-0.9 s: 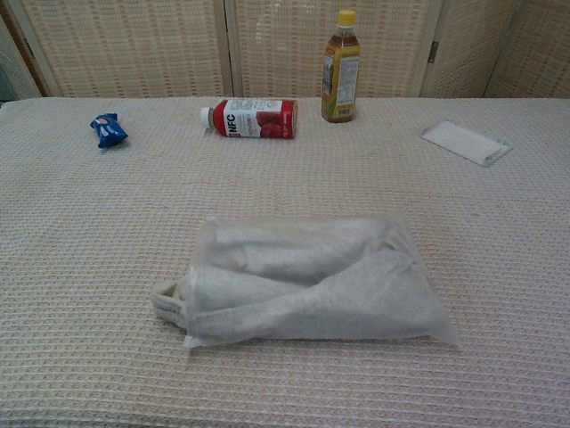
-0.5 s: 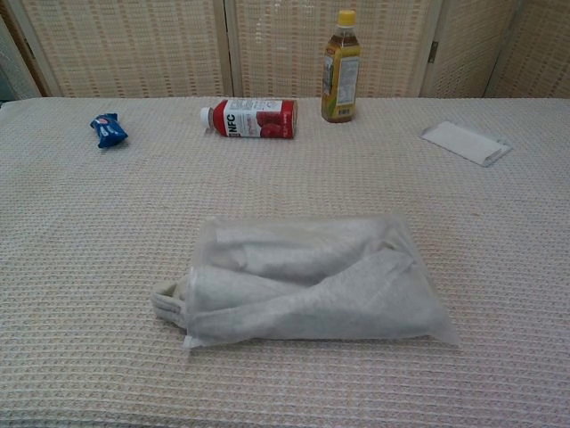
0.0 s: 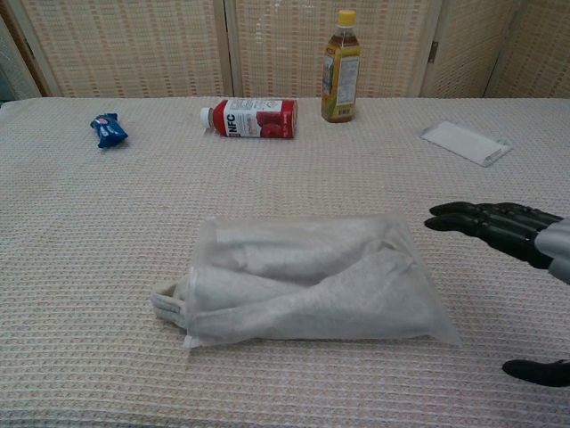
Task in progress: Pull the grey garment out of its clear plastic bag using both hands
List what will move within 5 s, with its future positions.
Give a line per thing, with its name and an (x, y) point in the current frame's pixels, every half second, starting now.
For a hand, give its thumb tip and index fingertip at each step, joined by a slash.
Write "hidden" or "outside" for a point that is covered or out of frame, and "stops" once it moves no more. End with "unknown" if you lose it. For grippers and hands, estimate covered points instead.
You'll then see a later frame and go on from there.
grey garment: (305, 284) (305, 284) (305, 281) (277, 251) stops
clear plastic bag: (314, 281) (314, 281) (314, 278) (285, 247) stops
left robot hand: outside outside outside outside outside outside outside (141, 331)/(143, 302) (167, 329)/(174, 296) (180, 318)/(179, 300) (181, 308)/(175, 300)
right robot hand: (504, 367)/(426, 223) (411, 369)/(346, 260) (379, 329)/(330, 237) (365, 263)/(324, 178) (423, 256)/(384, 144) outside outside outside outside outside outside

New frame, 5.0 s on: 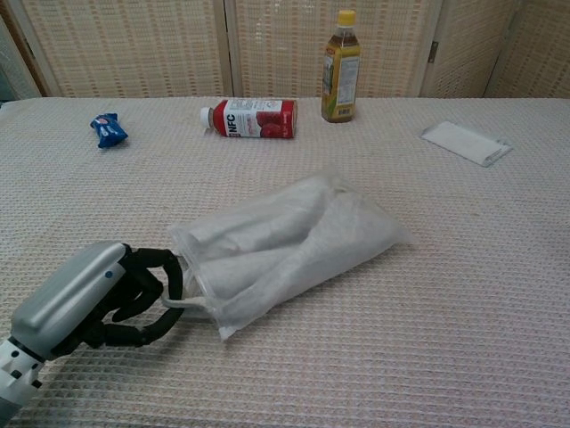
grey garment: (279, 249) (279, 248) (278, 248) (276, 246) (275, 245) (275, 243) (274, 240) (256, 238) (201, 251) (190, 261) (190, 261)
clear plastic bag: (287, 245) (287, 245) (286, 245) (284, 244) (282, 243) (284, 240) (294, 235) (324, 224) (411, 219) (448, 228) (455, 244)
left robot hand: (181, 308)/(175, 300) (178, 305)/(173, 297) (174, 299)/(170, 291) (170, 291)/(166, 283) (169, 284)/(164, 276) (168, 281)/(163, 272) (160, 275)/(155, 266) (114, 247)/(109, 238) (29, 212)/(25, 204) (43, 252)/(53, 173) outside
right robot hand: outside outside (434, 256)/(437, 230) (410, 250)/(413, 228) (395, 246)/(403, 231) (395, 240)/(406, 236) (404, 232)/(416, 230) (439, 217)/(453, 215) (529, 192)/(542, 187) (568, 214)/(559, 136) outside

